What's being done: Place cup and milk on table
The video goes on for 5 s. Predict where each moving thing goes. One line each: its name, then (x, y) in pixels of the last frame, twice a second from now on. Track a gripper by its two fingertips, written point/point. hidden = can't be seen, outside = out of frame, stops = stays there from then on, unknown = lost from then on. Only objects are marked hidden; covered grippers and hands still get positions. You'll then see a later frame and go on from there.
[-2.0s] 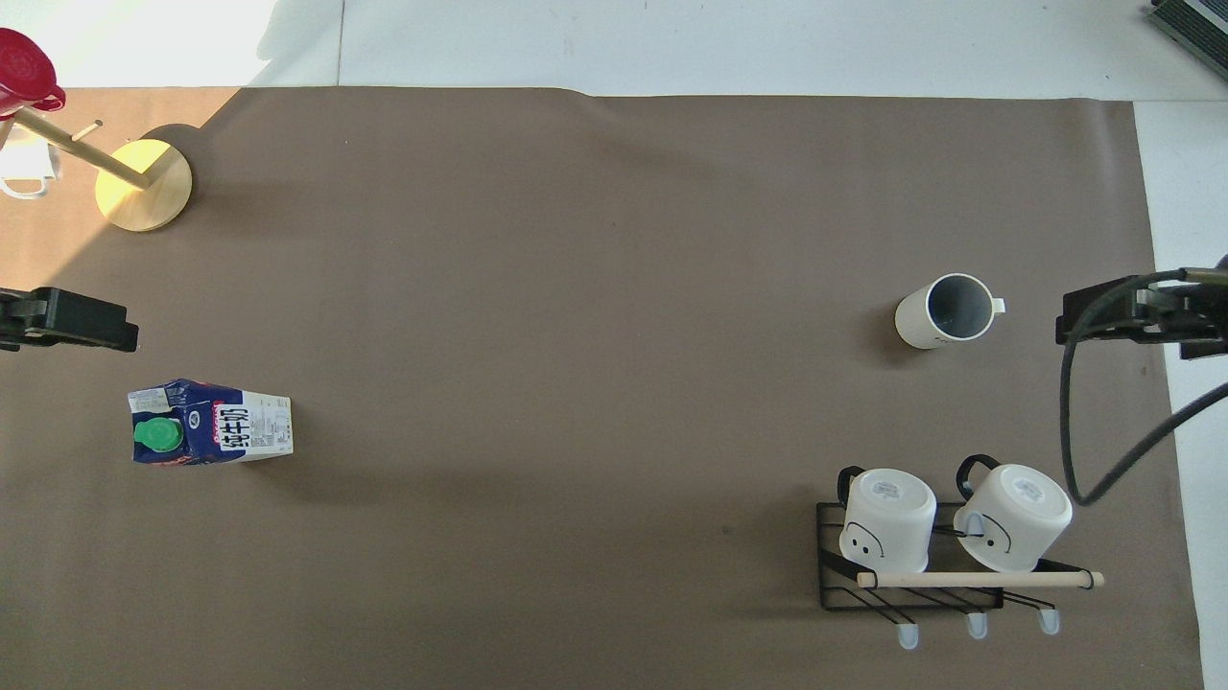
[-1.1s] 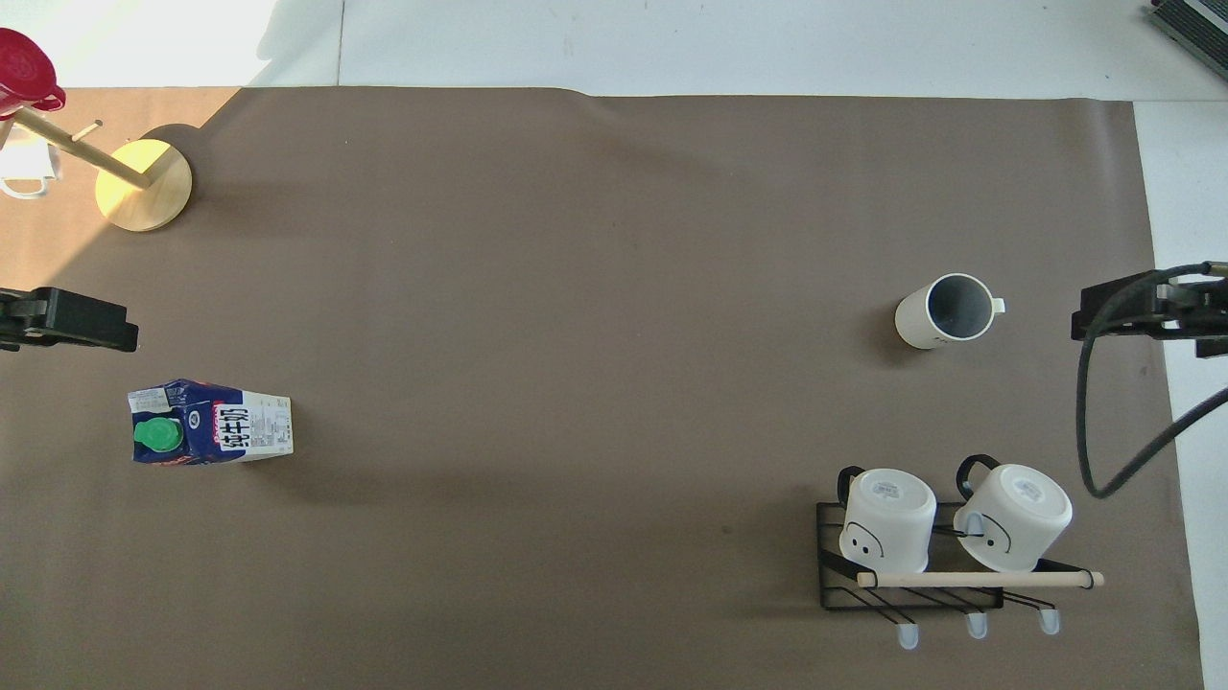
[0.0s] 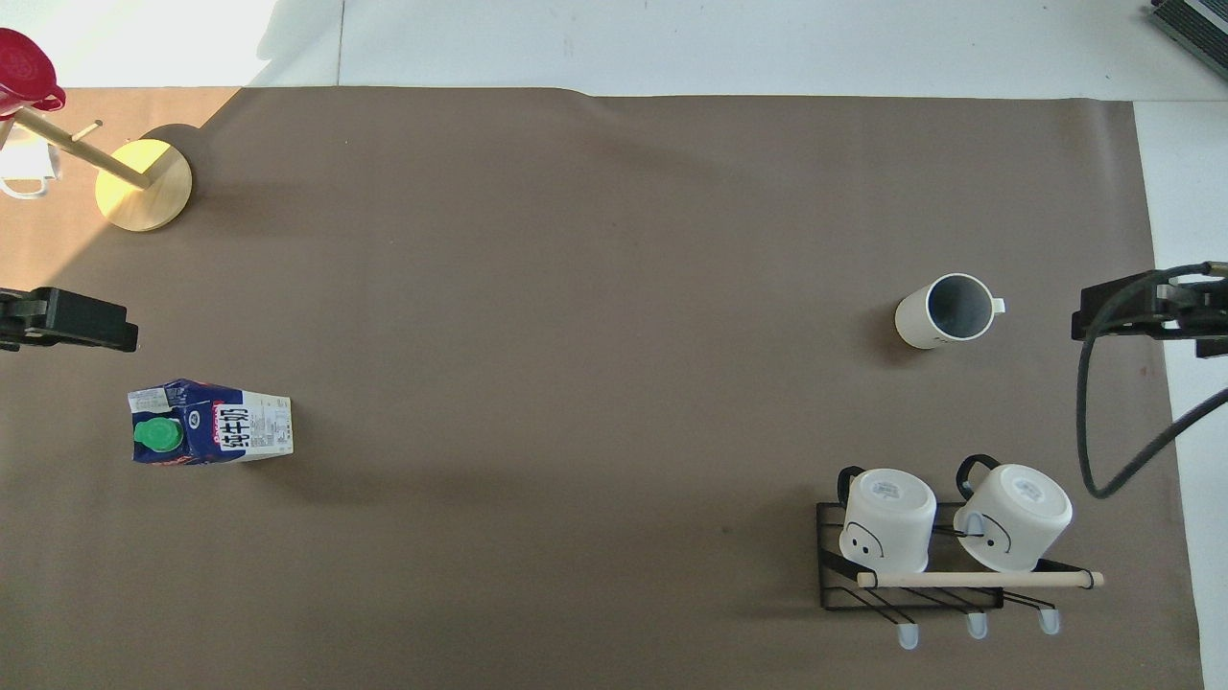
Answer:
robot's right gripper: (1196, 342)/(1082, 326) (1196, 342)/(1082, 326) (1196, 342)/(1082, 326) (1189, 321)/(1076, 305) (1121, 277)/(1020, 264) (1043, 281)/(957, 270) (991, 304)/(914, 294) (959, 310)/(889, 301) (944, 320)/(879, 312) (920, 319)/(900, 317) (911, 312)/(907, 312)

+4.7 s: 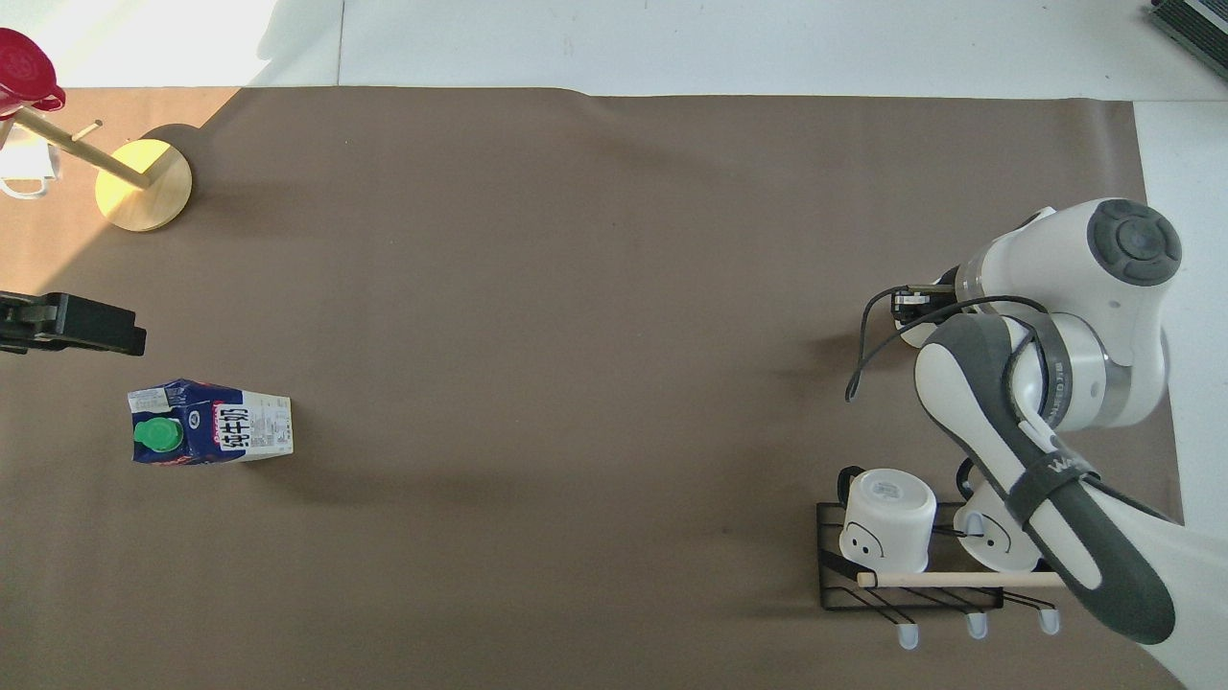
white cup with grey interior: (948, 310) (939, 307) (850, 315) (775, 322) hidden hidden hidden hidden (568, 402) stops
robot's left gripper: (131, 341)/(20, 341) (129, 341)/(18, 341) (127, 340)/(15, 340) (125, 338)/(14, 339) (130, 346)/(19, 346) (143, 392)/(35, 393) (156, 385)/(54, 387) (175, 408)/(82, 407) (205, 417)/(119, 413) (216, 428)/(140, 424) (201, 425)/(160, 422)
robot's right gripper: (912, 317)/(909, 317) (902, 306)/(898, 306) (794, 302)/(790, 302) (691, 340)/(687, 340) (602, 374)/(598, 374) (557, 387)/(553, 387) (545, 406)/(529, 405) (573, 395)/(500, 393) (698, 308)/(613, 286) (936, 275)/(845, 249) (1151, 260)/(1050, 244)

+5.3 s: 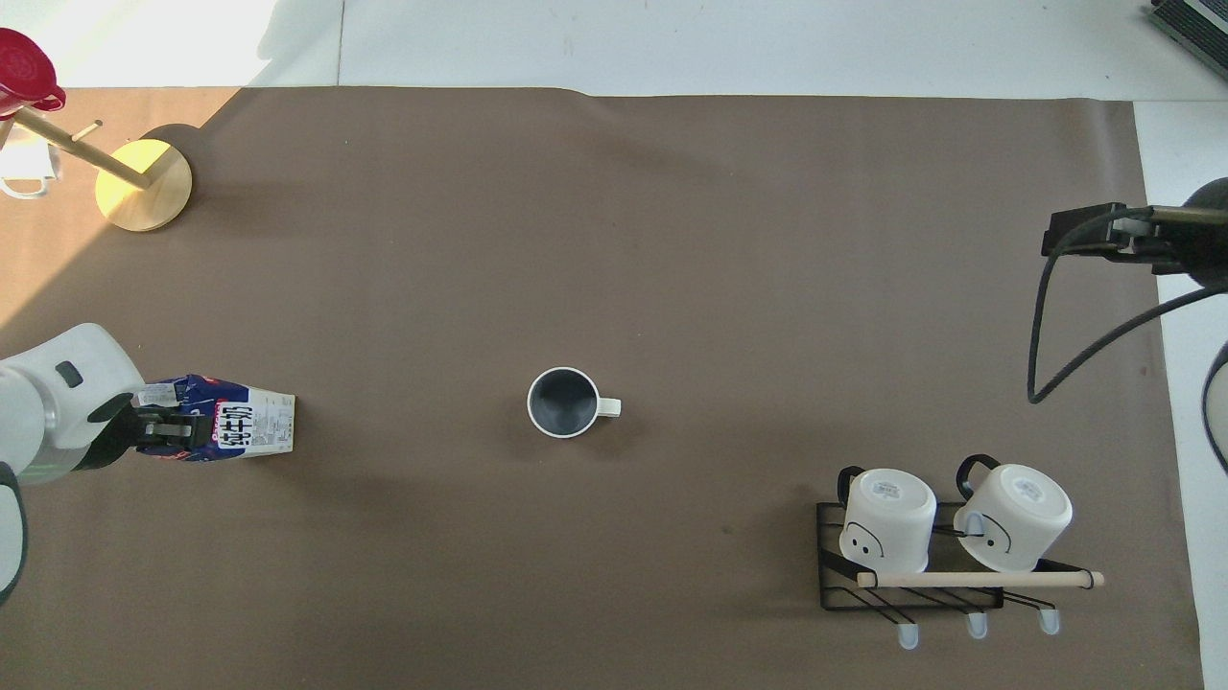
blue and white milk carton: (213, 418) (345, 398) (398, 387) (432, 399) (448, 408) (449, 411) (449, 421) stops
robot's left gripper: (206, 410)/(168, 409) (335, 402)/(296, 405) (404, 388)/(366, 391) (437, 400)/(400, 403) (450, 407)/(412, 411) (453, 409)/(408, 413) (468, 403)/(386, 412) (428, 377)/(337, 391) (267, 343)/(161, 351) (151, 359)/(39, 359) (147, 372)/(34, 371)
robot's right gripper: (1184, 274)/(1077, 256) (1191, 303)/(1080, 286) stops

